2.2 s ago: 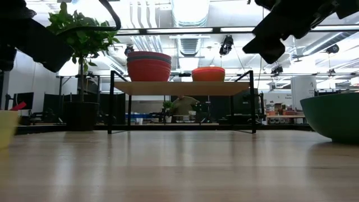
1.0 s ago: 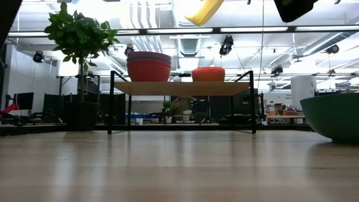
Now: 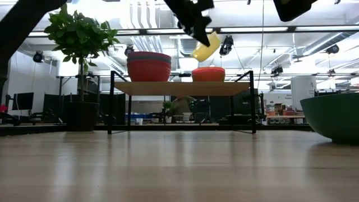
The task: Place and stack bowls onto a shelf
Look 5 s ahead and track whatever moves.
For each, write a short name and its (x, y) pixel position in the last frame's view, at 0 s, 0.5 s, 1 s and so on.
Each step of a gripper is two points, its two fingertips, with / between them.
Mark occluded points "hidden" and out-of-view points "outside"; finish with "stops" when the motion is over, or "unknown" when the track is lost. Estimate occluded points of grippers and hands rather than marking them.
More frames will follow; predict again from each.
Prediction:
small yellow bowl: (205, 47) (207, 54) (208, 62) (208, 69) stops
large green bowl: (349, 117) (349, 117) (349, 117) (349, 117) (349, 117) (349, 117) (349, 117) (349, 117) (349, 117) (332, 110) (290, 90)
robot's left gripper: (207, 41)/(207, 41) (207, 54)/(207, 54) (206, 56)/(207, 57) (209, 47)/(211, 47) (207, 33)/(209, 31) (195, 15)/(195, 13) (172, 3)/outside outside outside stops
robot's right gripper: outside outside outside outside outside/(260, 9) (286, 49)/(285, 67) (314, 52)/(319, 65) (341, 86)/(347, 86) (323, 94)/(328, 91) (327, 115)/(329, 113) (312, 96)/(312, 96)

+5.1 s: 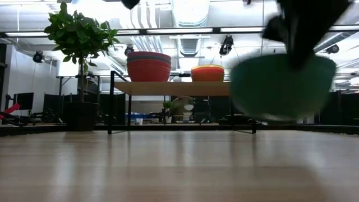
large green bowl: (282, 86) (261, 69) (240, 52) (219, 35) (199, 27) (180, 19) (163, 17) (152, 38) (149, 45) (149, 46) (149, 48)
robot's left gripper: outside outside outside outside outside outside outside (154, 30)/(154, 30) (154, 34)/(154, 34) (154, 29)/(154, 27) (161, 39)/(162, 39)
robot's right gripper: (298, 78)/(298, 78) outside outside outside outside outside outside outside outside outside outside

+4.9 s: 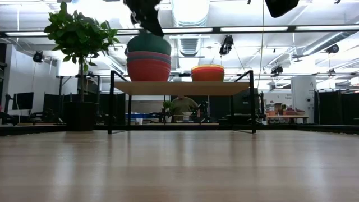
large green bowl: (149, 47) (148, 53) (148, 53) (148, 56) stops
robot's left gripper: (161, 34)/(162, 33) (158, 40)/(159, 39) (139, 36)/(140, 36) (137, 37)/(138, 37) (138, 43)/(139, 42) (130, 6)/(129, 4) (108, 3)/(106, 1) (96, 19)/(95, 17) (94, 26)/(92, 24) (99, 46)/(97, 44) (98, 73)/(97, 72)
robot's right gripper: outside outside outside outside outside outside (277, 9)/(263, 19) (292, 9)/(278, 19) (303, 2)/(289, 13) (311, 5)/(295, 14) (317, 8)/(299, 15)

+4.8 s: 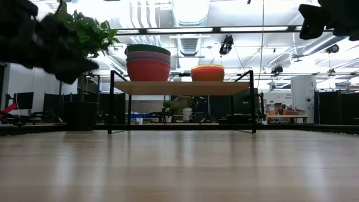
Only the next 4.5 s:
robot's left gripper: (99, 64)/(98, 63) (99, 73)/(98, 72) (101, 73)/(100, 72) (101, 78)/(100, 77) (100, 85)/(99, 84) (99, 92)/(98, 91) (98, 98)/(97, 97) (97, 105)/(96, 105) (99, 91)/(98, 91) (99, 55)/(98, 55)
robot's right gripper: (317, 6)/(299, 13) (316, 17)/(298, 26) stops

